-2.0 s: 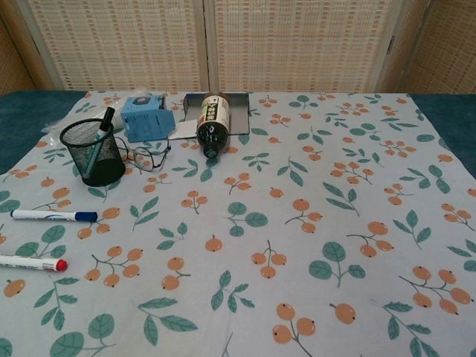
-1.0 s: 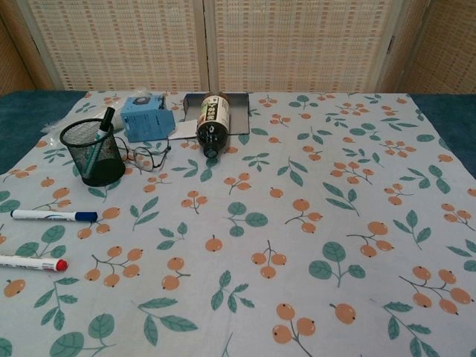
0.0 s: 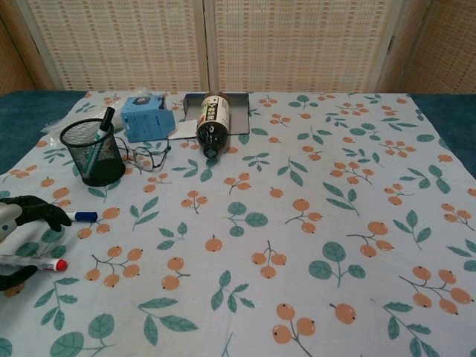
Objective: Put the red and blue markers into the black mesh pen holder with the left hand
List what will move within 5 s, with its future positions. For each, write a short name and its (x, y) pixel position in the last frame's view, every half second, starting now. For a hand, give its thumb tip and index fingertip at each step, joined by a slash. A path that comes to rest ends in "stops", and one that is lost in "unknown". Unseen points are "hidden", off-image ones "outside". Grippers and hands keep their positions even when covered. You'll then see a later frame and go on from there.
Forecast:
red-capped white marker: (24, 263) (24, 263) (18, 270) (15, 271) (11, 263) (2, 228) (19, 86) (69, 73) (91, 104) (104, 133) (99, 144)
left robot hand: (36, 268)/(60, 230) (26, 276)/(42, 248) (27, 278)/(30, 262) (24, 277)/(24, 265) (20, 270)/(22, 259) (1, 237)/(4, 224) (21, 85)/(17, 71) (71, 68)/(70, 55) (91, 94)/(90, 83) (98, 112)/(104, 102) (81, 136)/(87, 127)

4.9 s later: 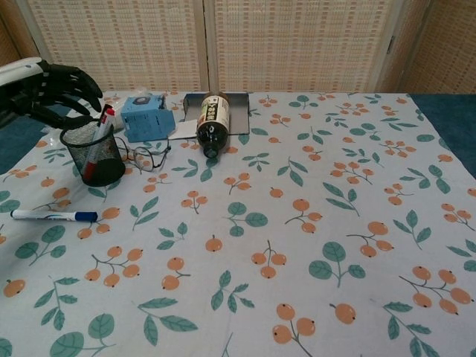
blue-capped white marker: (54, 216) (54, 216) (54, 216) (54, 216) (54, 216) (53, 217) (47, 222) (42, 222) (32, 193) (27, 74) (86, 71)
left robot hand: (92, 118)/(100, 110) (35, 205)/(36, 195) (65, 238)/(69, 219) (81, 232)/(88, 205) (75, 225)/(82, 201) (68, 228)/(71, 208) (60, 229)/(57, 216) (54, 228)/(51, 216) (43, 198)/(39, 186) (31, 70)/(22, 61) (86, 63)/(81, 55)

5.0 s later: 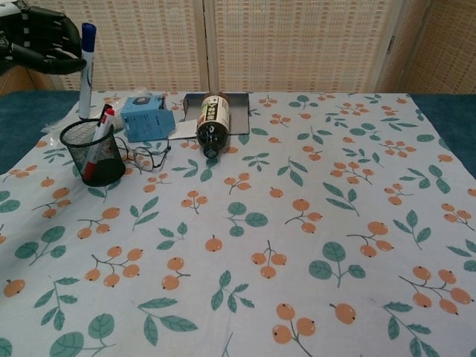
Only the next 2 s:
blue-capped white marker: (86, 71) (101, 97) (106, 113) (96, 136) (94, 141)
left robot hand: (86, 63)/(81, 55) (101, 89)/(98, 80) (105, 105)/(112, 93) (80, 120)/(99, 89) outside

